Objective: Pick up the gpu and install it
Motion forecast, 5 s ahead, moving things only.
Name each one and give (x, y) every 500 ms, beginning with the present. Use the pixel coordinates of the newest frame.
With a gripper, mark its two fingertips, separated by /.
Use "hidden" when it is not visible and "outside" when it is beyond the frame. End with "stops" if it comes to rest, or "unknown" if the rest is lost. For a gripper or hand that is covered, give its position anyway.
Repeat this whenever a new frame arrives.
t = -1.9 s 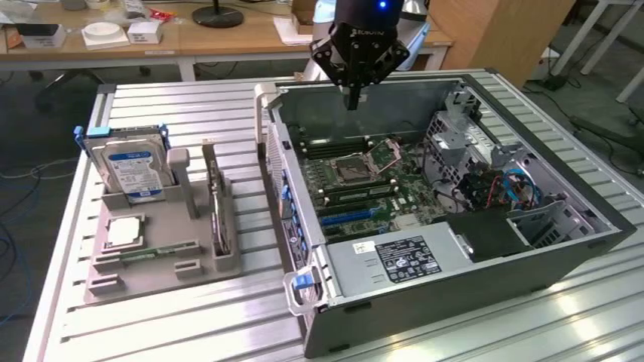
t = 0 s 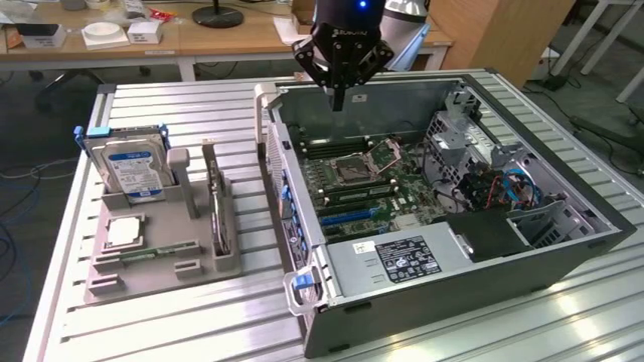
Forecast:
gripper: (334, 109)/(334, 109) (331, 109)/(331, 109) (329, 110)/(328, 110) (325, 110)/(324, 110) (319, 110)/(319, 110) (311, 111)/(310, 111) (303, 112)/(303, 112) (295, 113)/(295, 113) (287, 114)/(287, 114) (279, 114)/(279, 114) (272, 115)/(272, 115)

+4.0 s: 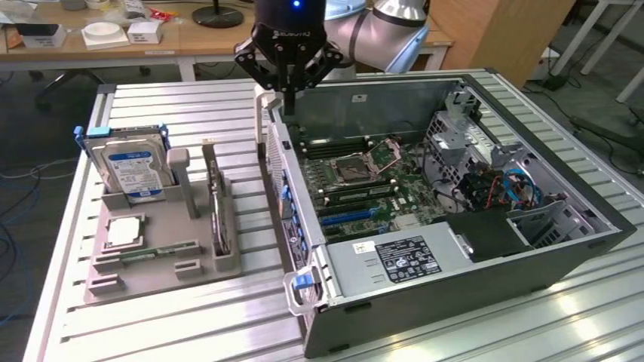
gripper: (287, 114)/(287, 114) (279, 114)/(279, 114) (272, 115)/(272, 115) (264, 116)/(264, 116) (257, 116)/(257, 116) (249, 117)/(249, 117) (243, 118)/(243, 118) (238, 118)/(238, 118) (232, 119)/(232, 119) (224, 120)/(224, 120) (216, 120)/(216, 120)

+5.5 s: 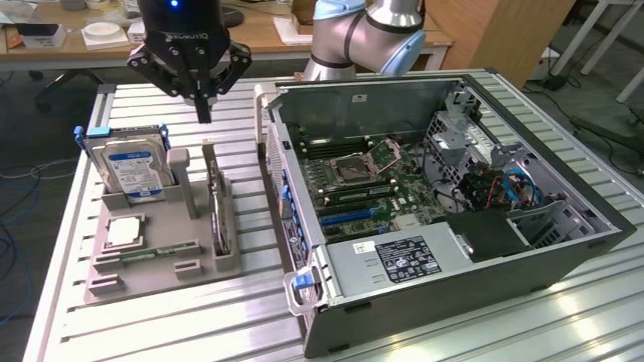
gripper: (207, 121)/(207, 121) (199, 122)/(199, 122) (193, 123)/(193, 123) (192, 123)/(192, 123) (192, 123)/(192, 123) (194, 123)/(189, 123) (201, 122)/(181, 123) (208, 121)/(173, 123) (211, 120)/(170, 122) (210, 121)/(169, 124) (210, 124)/(170, 128)

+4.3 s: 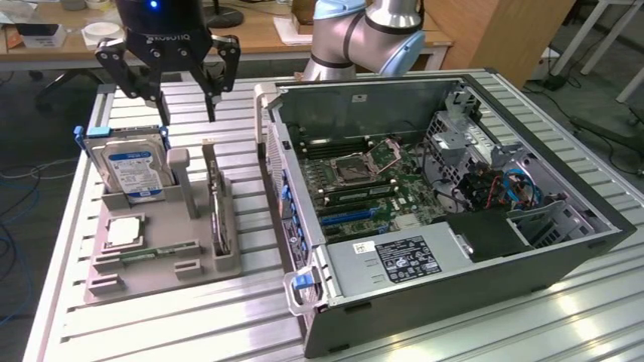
gripper: (210, 120)/(169, 123) (210, 122)/(170, 126) (211, 128)/(171, 132) (212, 134)/(172, 138) (213, 141)/(173, 146) (214, 149)/(175, 154) (215, 155)/(176, 161) (217, 161)/(178, 166) (219, 165)/(181, 171) (220, 170)/(183, 176) (221, 175)/(184, 181)

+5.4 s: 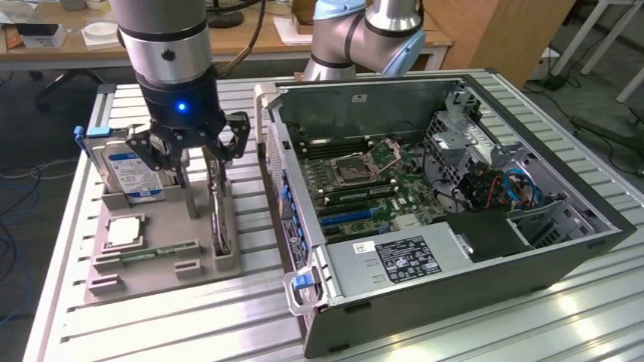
gripper: (221, 179)/(185, 185) (223, 181)/(188, 187) (224, 185)/(189, 191) (225, 189)/(190, 195) (226, 193)/(191, 199) (227, 197)/(193, 203) (227, 201)/(194, 207) (228, 205)/(195, 211) (229, 209)/(196, 215) (233, 212)/(200, 218) (233, 214)/(201, 220)

